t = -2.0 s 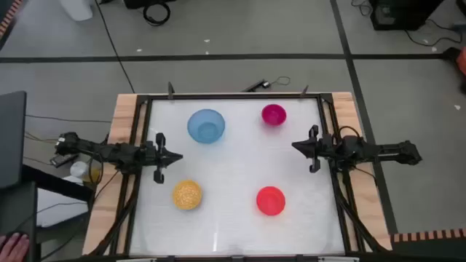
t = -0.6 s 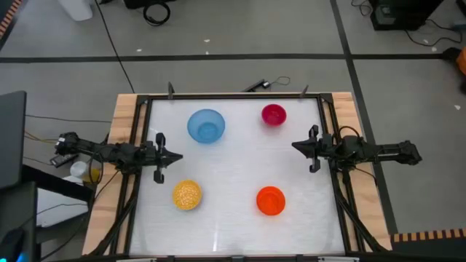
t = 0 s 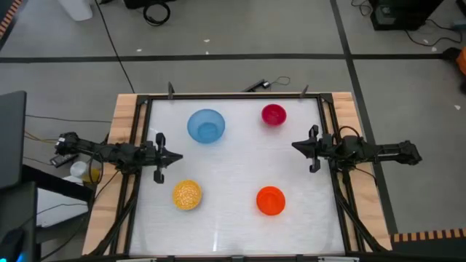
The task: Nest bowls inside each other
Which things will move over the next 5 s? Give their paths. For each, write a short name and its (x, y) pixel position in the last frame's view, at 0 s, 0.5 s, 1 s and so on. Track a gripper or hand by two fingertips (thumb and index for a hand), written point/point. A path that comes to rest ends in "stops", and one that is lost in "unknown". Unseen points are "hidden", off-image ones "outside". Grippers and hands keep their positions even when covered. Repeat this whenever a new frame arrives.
robot's left gripper: (182, 156)/(182, 157) (182, 156)/(182, 157) (182, 156)/(182, 157) (182, 156)/(182, 157) (181, 154)/(181, 155) (181, 148)/(181, 149) (185, 144)/(185, 147) (189, 139)/(192, 147) (190, 141)/(193, 149) (194, 156)/(194, 164) (190, 138)/(193, 146)
robot's right gripper: (292, 144)/(292, 143) (292, 144)/(292, 143) (292, 144)/(292, 143) (294, 140)/(295, 140) (298, 135)/(298, 135) (290, 136)/(290, 136) (278, 141)/(280, 137) (261, 131)/(267, 124) (253, 129)/(259, 121) (255, 146)/(260, 138) (270, 184)/(273, 177)

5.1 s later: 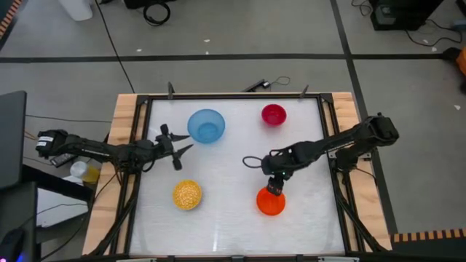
red-orange bowl: (271, 201) (271, 201) (271, 197) (244, 151) (213, 112) (208, 125) stops
robot's left gripper: (190, 136)/(193, 144) (190, 139)/(193, 146) (190, 140)/(193, 147) (191, 138)/(194, 146) (190, 136)/(193, 144) (190, 137)/(193, 145) (190, 140)/(193, 147) (192, 150)/(194, 157) (193, 158)/(194, 166) (186, 175)/(186, 183) (184, 182)/(184, 191)
robot's right gripper: (272, 186)/(275, 179) (272, 190)/(274, 182) (272, 189)/(273, 185) (237, 149)/(237, 149) (214, 107)/(214, 107) (208, 119)/(209, 116) (202, 128)/(206, 120) (195, 173)/(197, 164) (197, 175)/(200, 166) (197, 171)/(200, 162) (201, 168)/(204, 160)

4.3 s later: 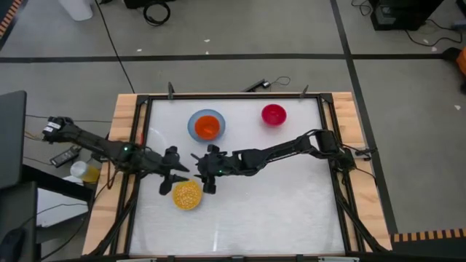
yellow patterned bowl: (187, 195) (187, 193) (188, 192) (188, 190) (191, 192) (191, 192) (191, 192) (197, 186) (206, 178) (205, 133) (206, 124)
robot's left gripper: (189, 171)/(188, 179) (184, 181)/(184, 189) (184, 185)/(184, 193) (188, 189)/(188, 190) (190, 183)/(189, 184) (185, 172)/(187, 180) (193, 183)/(193, 184) (200, 172)/(200, 172) (203, 167)/(204, 171) (189, 147)/(191, 155) (186, 141)/(189, 149)
robot's right gripper: (194, 175)/(196, 165) (201, 169)/(204, 160) (201, 169)/(204, 160) (201, 169)/(204, 160) (208, 168)/(211, 159) (207, 170)/(210, 161) (204, 179)/(207, 171) (206, 179)/(208, 171) (209, 168)/(209, 167) (204, 121)/(205, 120) (211, 114)/(211, 114)

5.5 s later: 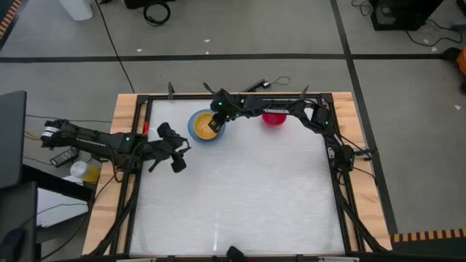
magenta bowl: (274, 115) (274, 115) (274, 115) (274, 115) (274, 115) (262, 117) (242, 119) (212, 119) (209, 123) (206, 126) (206, 126)
robot's left gripper: (187, 139)/(191, 147) (189, 141)/(193, 149) (193, 141)/(196, 148) (192, 142)/(195, 149) (192, 144)/(195, 151) (193, 141)/(196, 148) (191, 136)/(196, 142) (195, 129)/(199, 136) (191, 132)/(196, 139) (191, 135)/(195, 142) (191, 138)/(195, 146)
robot's right gripper: (212, 120)/(215, 117) (223, 110)/(228, 103) (210, 121)/(214, 116) (231, 115)/(236, 110) (270, 112)/(275, 107) (278, 115)/(283, 112) (239, 113)/(239, 113) (216, 110)/(216, 110) (208, 115)/(210, 112) (215, 117)/(221, 108) (229, 139)/(233, 128)

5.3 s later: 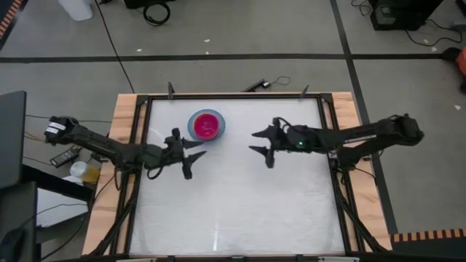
robot's left gripper: (203, 142)/(206, 150) (183, 126)/(186, 134) (175, 131)/(177, 137) (176, 136)/(178, 142) (180, 143)/(181, 148) (180, 147)/(180, 148) stops
robot's right gripper: (249, 145)/(252, 134) (280, 138)/(281, 129) (289, 150)/(289, 143) (292, 150)/(291, 143) (291, 149)/(291, 142) (291, 146)/(291, 145) stops

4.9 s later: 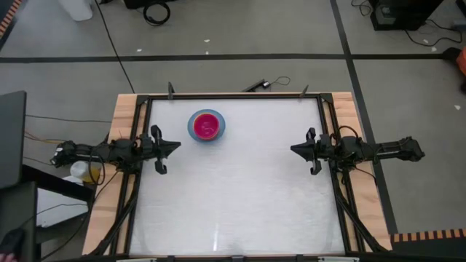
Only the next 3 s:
human hand: (0, 261)/(3, 255) (0, 255)/(5, 246) (0, 249)/(7, 238) (0, 245)/(8, 233) stops

